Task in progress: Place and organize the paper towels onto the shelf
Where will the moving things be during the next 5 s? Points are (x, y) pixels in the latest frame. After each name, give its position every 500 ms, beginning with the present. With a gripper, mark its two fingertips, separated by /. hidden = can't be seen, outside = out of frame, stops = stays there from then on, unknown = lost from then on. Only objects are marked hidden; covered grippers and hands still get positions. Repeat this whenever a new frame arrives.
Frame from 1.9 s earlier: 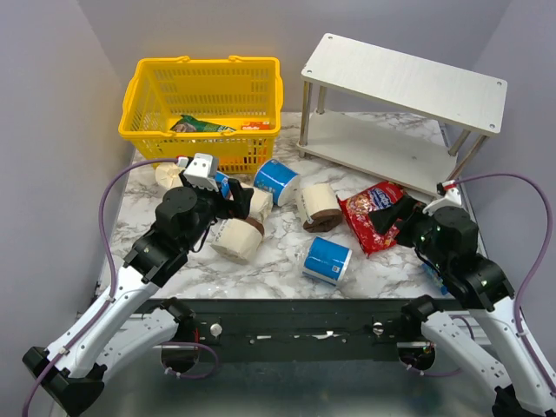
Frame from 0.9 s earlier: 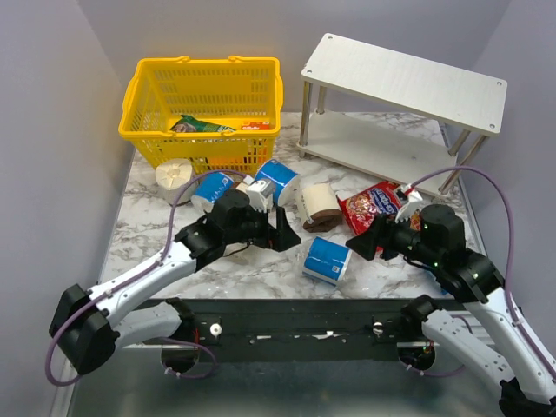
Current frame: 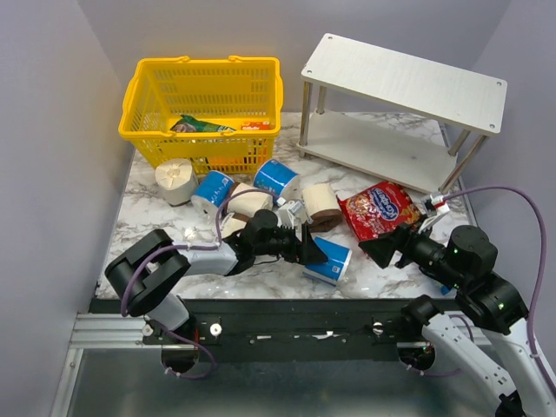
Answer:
blue-wrapped paper towel roll: (327, 261) (331, 262) (308, 244) (301, 253) (301, 253) (301, 253) (301, 253) (302, 254) (326, 213) (395, 117) (426, 93)
robot's left gripper: (315, 254)/(328, 257) (321, 254)/(329, 256) (306, 233)/(318, 239) (301, 236)/(327, 253) (247, 170)/(278, 173) (202, 190)/(233, 187) stops
robot's right gripper: (360, 241)/(377, 235) (363, 243)/(382, 236) (375, 238)/(396, 231) (377, 240)/(400, 233) (345, 235)/(363, 229) (297, 257)/(316, 244) (284, 261)/(302, 247) (290, 263)/(299, 256) (315, 235)/(320, 223) (379, 120)/(389, 107) (409, 109)/(420, 97)

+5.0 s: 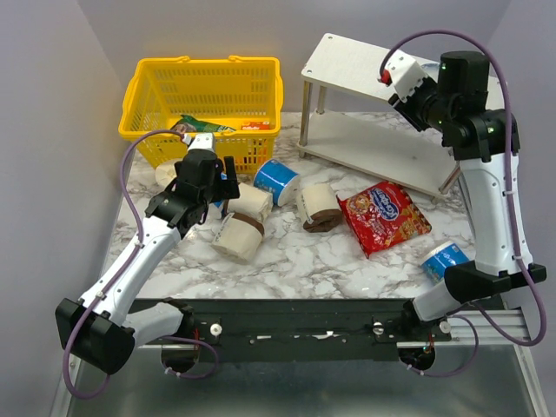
blue-wrapped paper towel roll: (426, 93) (434, 83) (437, 75) (439, 72) (441, 70) (447, 69) (461, 70) (467, 70) stops
robot's right gripper: (409, 109)/(420, 97) (417, 100)/(430, 87) (430, 73)/(447, 57) (425, 67)/(454, 47) (400, 63)/(413, 55) (396, 68)/(408, 62) (422, 93)/(436, 89) (422, 110)/(440, 108) (432, 155)/(454, 161) (421, 73)/(441, 72) (419, 43)/(440, 42)

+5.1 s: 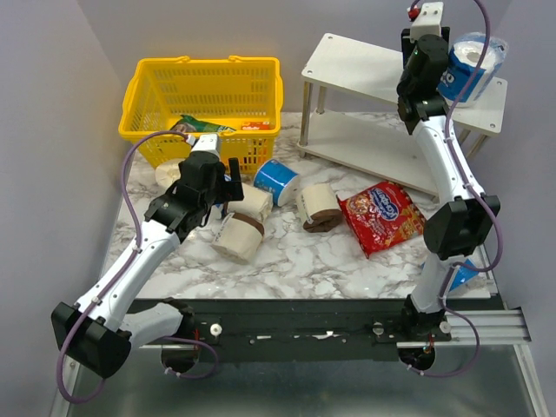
blue-wrapped paper towel roll: (470, 70) (482, 73) stops
blue-wrapped paper towel roll: (449, 268) (449, 268) (449, 268) (449, 268) (449, 268) (449, 268) (446, 263) (440, 252) (434, 242) (434, 239) (430, 238)
robot's left gripper: (208, 185)/(239, 184) (209, 186)/(240, 185) (208, 186)/(239, 184) (206, 184)/(237, 182) (224, 188)/(255, 191) (234, 193)/(265, 198) stops
robot's right gripper: (422, 45)/(442, 45) (435, 59)/(455, 60) (420, 63)/(442, 62) (396, 170)/(423, 172) (439, 226)/(465, 250) (449, 246)/(465, 276) (450, 243)/(459, 272) (430, 221)/(446, 246) (445, 226)/(459, 254) (443, 231)/(452, 259) (429, 228)/(439, 250)

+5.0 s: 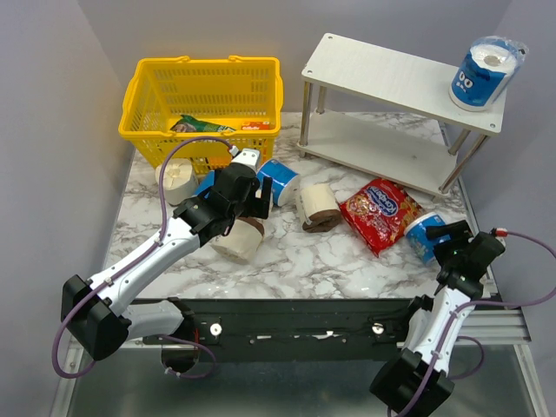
blue-wrapped paper towel roll: (430, 238) (431, 235) (449, 215) (456, 153) (438, 94) (423, 74) (420, 74) (423, 73) (438, 71) stops
robot's left gripper: (235, 196)/(266, 202) (235, 196)/(265, 202) (234, 194)/(265, 200) (232, 192)/(263, 198) (230, 191)/(262, 196) (229, 190)/(260, 196) (226, 189)/(258, 194) (222, 187)/(255, 192) (221, 187)/(253, 191) (219, 187)/(251, 190) (209, 186)/(242, 188)
robot's right gripper: (429, 228)/(439, 250) (432, 230)/(440, 243) (453, 208)/(464, 219) (464, 148)/(481, 150) (439, 79)/(457, 73) (404, 65)/(418, 57) (404, 43)/(427, 32) (386, 70)/(391, 66) (410, 74)/(415, 72) (397, 72)/(402, 69) (316, 136)/(333, 131)

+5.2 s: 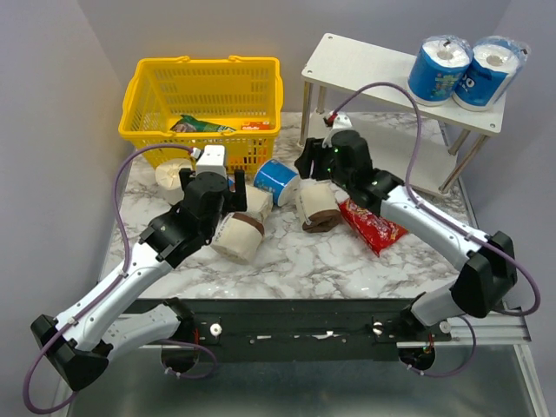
blue-wrapped paper towel roll: (277, 182) (277, 182) (277, 182) (277, 182) (276, 180) (281, 178) (300, 158) (329, 109) (349, 89) (367, 76) (386, 63)
robot's right gripper: (296, 163)/(313, 161) (268, 182)/(289, 190) (269, 178)/(288, 189) (273, 182)/(291, 196) (269, 177)/(288, 190) (274, 183)/(283, 187) (291, 178)/(303, 176) (318, 133)/(331, 124) (367, 84)/(381, 72) (367, 83)/(378, 70) (372, 75)/(386, 60)

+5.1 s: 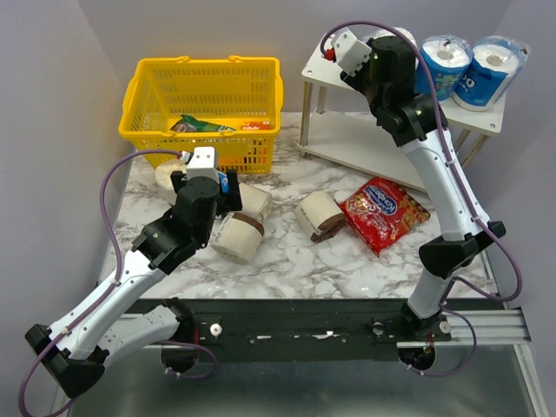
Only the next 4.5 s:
robot's left gripper: (201, 186)/(235, 185) (201, 186)/(235, 185) (201, 186)/(235, 185) (201, 186)/(235, 185) (201, 186)/(235, 185) (200, 187)/(233, 185) (185, 205)/(210, 190) (200, 213)/(218, 196) (201, 205)/(217, 189) (205, 200)/(213, 191)
robot's right gripper: (374, 74)/(388, 59) (380, 63)/(400, 44) (363, 66)/(389, 41) (362, 78)/(371, 69) (372, 76)/(381, 68) (355, 76)/(368, 64) (314, 121)/(335, 104) (324, 158)/(344, 141) (330, 160)/(351, 142) (337, 161)/(358, 142)

